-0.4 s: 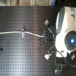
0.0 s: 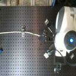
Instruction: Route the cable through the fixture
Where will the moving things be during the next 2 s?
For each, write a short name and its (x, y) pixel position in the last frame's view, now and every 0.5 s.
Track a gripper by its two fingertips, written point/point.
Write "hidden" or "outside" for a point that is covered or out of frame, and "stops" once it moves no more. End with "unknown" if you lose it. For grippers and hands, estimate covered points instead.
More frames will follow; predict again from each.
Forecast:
white cable with colored markers: (38, 35) (38, 34) (38, 32) (38, 30) (38, 30)
robot's right gripper: (55, 39)/(55, 38) (51, 36)/(51, 35) (46, 35)/(46, 35) (43, 33)/(43, 32) (41, 33)/(41, 32)

